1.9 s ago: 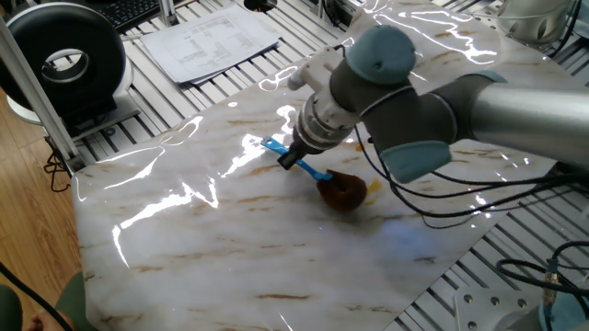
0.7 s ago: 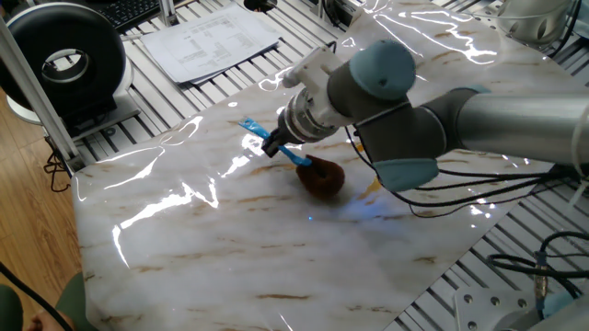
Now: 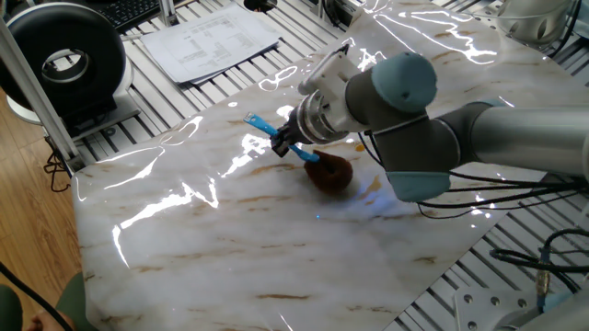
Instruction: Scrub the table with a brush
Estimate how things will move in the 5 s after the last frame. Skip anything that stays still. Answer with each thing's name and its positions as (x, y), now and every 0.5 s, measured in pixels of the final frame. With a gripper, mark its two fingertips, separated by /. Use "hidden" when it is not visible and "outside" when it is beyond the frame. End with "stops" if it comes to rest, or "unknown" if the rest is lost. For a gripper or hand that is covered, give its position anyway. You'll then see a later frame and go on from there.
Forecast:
brown brush with blue handle: (308, 158) (320, 148) (330, 133) (328, 132) (328, 140) (330, 151) (334, 154) (338, 155) (345, 149) (353, 132) (349, 114)
gripper: (278, 138)/(278, 138) (287, 132)/(288, 132) (297, 120)/(297, 120) (296, 117)/(297, 117) (294, 127)/(294, 126) (294, 135)/(294, 135) (300, 140)/(300, 139) (305, 139)/(305, 138) (309, 141)/(309, 140) (322, 115)/(323, 115) (315, 97)/(315, 97)

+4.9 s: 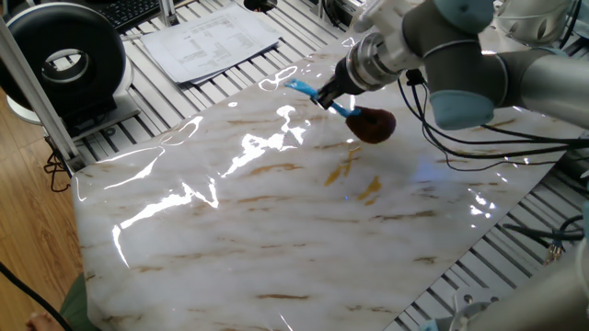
brown brush with blue handle: (350, 115) (347, 109) (347, 117) (342, 128) (344, 142) (347, 149) stops
gripper: (315, 98)/(316, 97) (312, 90)/(313, 89) (311, 94)/(311, 94) (308, 105)/(308, 105) (306, 128)/(318, 117) (309, 141)/(325, 124) (312, 144)/(328, 128) (311, 140)/(328, 123) (315, 139)/(331, 124) (328, 145)/(342, 131) (344, 156)/(359, 143)

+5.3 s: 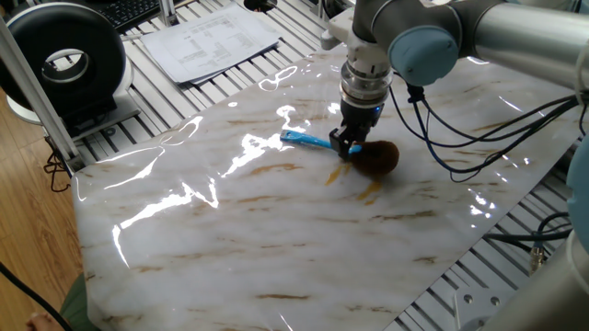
gripper: (343, 157)/(359, 144) (349, 149)/(349, 149) (345, 147)/(345, 147) (342, 148)/(343, 147) (334, 152)/(346, 144) (330, 155)/(344, 144) (336, 157)/(349, 147) (338, 160)/(354, 149) (338, 159)/(353, 148) (334, 157)/(349, 146) (326, 152)/(341, 141)

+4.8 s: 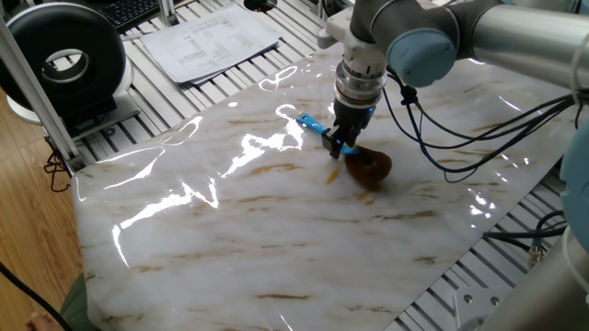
gripper: (333, 156)/(348, 145) (320, 149)/(334, 137) (316, 145)/(329, 132) (320, 141)/(334, 128) (325, 131)/(339, 119) (317, 125)/(331, 115) (314, 126)/(328, 115) (312, 126)/(327, 113) (301, 121)/(315, 109) (306, 125)/(318, 115) (318, 132)/(329, 123)

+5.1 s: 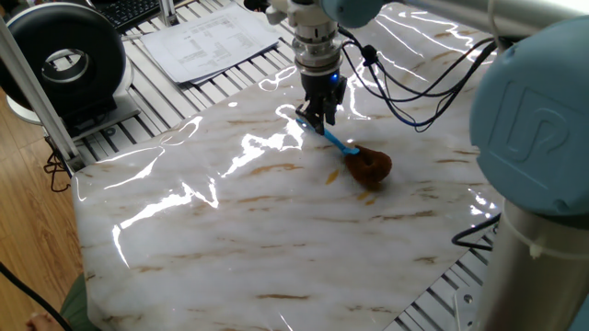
brown brush with blue handle: (352, 154) (352, 154) (352, 151) (342, 145) (317, 137) (306, 138) (301, 149) (307, 147) (315, 143) (317, 144) (311, 152)
gripper: (319, 133)/(330, 124) (316, 137)/(326, 128) (322, 133)/(323, 133) (316, 129)/(317, 129) (287, 113)/(287, 113) (275, 112)/(275, 112) (270, 121)/(271, 120) (276, 122)/(276, 121) (288, 114)/(289, 114) (286, 119)/(287, 119) (274, 128)/(275, 128)

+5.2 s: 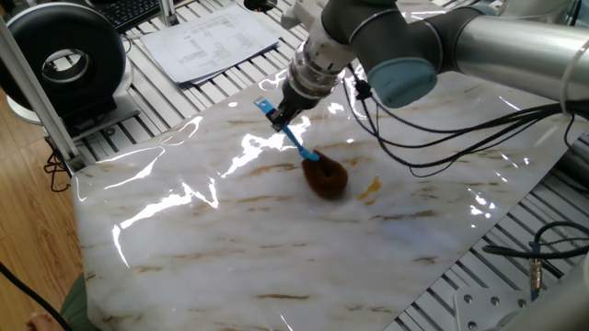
brown brush with blue handle: (308, 155) (333, 138) (338, 131) (326, 135) (320, 145) (332, 145) (353, 130) (356, 143) (363, 154) (374, 161) (380, 165)
gripper: (281, 126)/(281, 126) (306, 112)/(306, 112) (311, 104)/(311, 104) (291, 109)/(291, 109) (286, 120)/(287, 120) (303, 116)/(304, 116) (319, 110)/(319, 110) (321, 123)/(321, 123) (335, 127)/(335, 127) (348, 134)/(348, 134) (338, 139)/(339, 139)

